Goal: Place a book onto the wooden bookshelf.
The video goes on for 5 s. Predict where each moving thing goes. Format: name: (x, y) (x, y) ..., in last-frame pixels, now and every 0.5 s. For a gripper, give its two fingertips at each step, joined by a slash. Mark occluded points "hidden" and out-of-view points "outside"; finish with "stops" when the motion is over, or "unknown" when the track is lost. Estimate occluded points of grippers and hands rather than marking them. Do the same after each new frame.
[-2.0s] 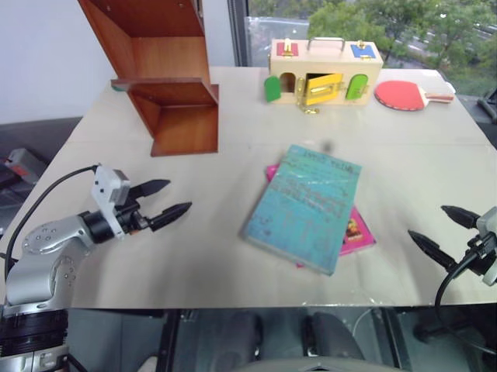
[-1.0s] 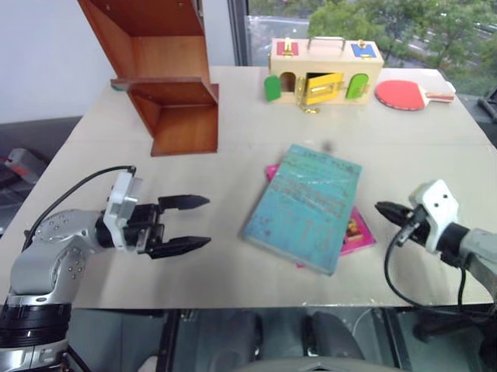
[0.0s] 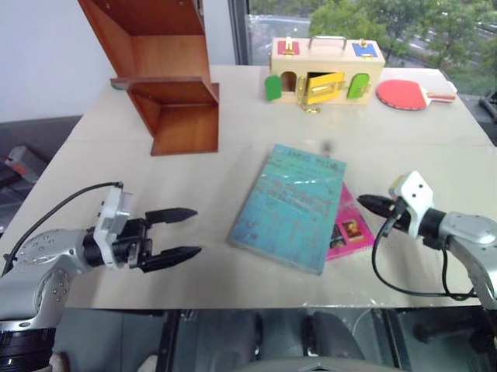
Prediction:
teal book: (291, 205) (291, 205) (291, 205) (291, 205) (291, 204) (290, 203) (290, 203) (287, 202) (302, 193) (308, 204) (301, 227)
left gripper: (198, 212)/(202, 249) (227, 207)/(231, 219) (251, 199)/(259, 195) (254, 199)/(261, 196) (250, 204)/(255, 204) (232, 219)/(232, 232) (229, 251)/(227, 279) (240, 245)/(245, 274) (240, 198)/(252, 220) (260, 156)/(277, 172) (259, 159)/(272, 176)
right gripper: (356, 199)/(360, 197) (354, 231)/(372, 201) (348, 250)/(375, 205) (346, 248)/(376, 205) (344, 245)/(373, 202) (350, 223)/(379, 191) (354, 156)/(364, 148) (337, 153)/(341, 151) (358, 184)/(362, 181) (373, 217)/(377, 214) (374, 212)/(378, 210)

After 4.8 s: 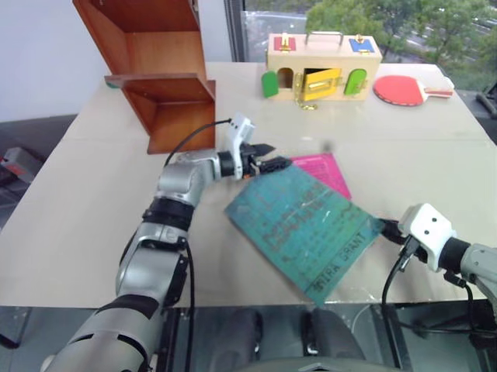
teal book: (303, 228) (297, 226) (295, 225) (310, 212) (316, 203) (310, 202) (304, 202) (304, 202) (304, 202) (304, 202) (299, 198)
left gripper: (276, 148)/(293, 162) (233, 175)/(240, 197) (214, 203)/(217, 236) (221, 217)/(227, 252) (229, 217)/(237, 249) (232, 213)/(240, 244) (234, 208)/(243, 239) (242, 213)/(251, 223) (261, 214)/(269, 208) (272, 209)/(280, 203) (272, 206)/(277, 200)
right gripper: (374, 222)/(378, 220) (374, 198)/(378, 194) (334, 198)/(338, 194) (322, 187)/(325, 184) (340, 184)/(343, 182) (353, 199)/(356, 197) (370, 211)/(375, 206) (375, 224)/(393, 197) (360, 236)/(384, 197) (354, 235)/(381, 196) (351, 238)/(376, 198)

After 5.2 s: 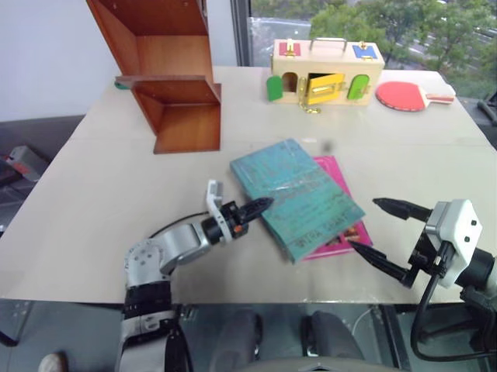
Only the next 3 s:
teal book: (296, 196) (282, 119) (237, 4) (167, 27) (155, 42) (158, 52) (163, 60)
left gripper: (269, 205)/(274, 199) (257, 145)/(261, 138) (229, 6)/(236, 11) (175, 27)/(177, 48) (158, 22)/(161, 43) (161, 30)/(170, 62) (162, 36)/(179, 80)
right gripper: (348, 241)/(372, 200) (349, 221)/(376, 181) (354, 186)/(384, 151) (364, 152)/(399, 110) (352, 140)/(384, 96) (353, 143)/(384, 102) (356, 146)/(386, 106)

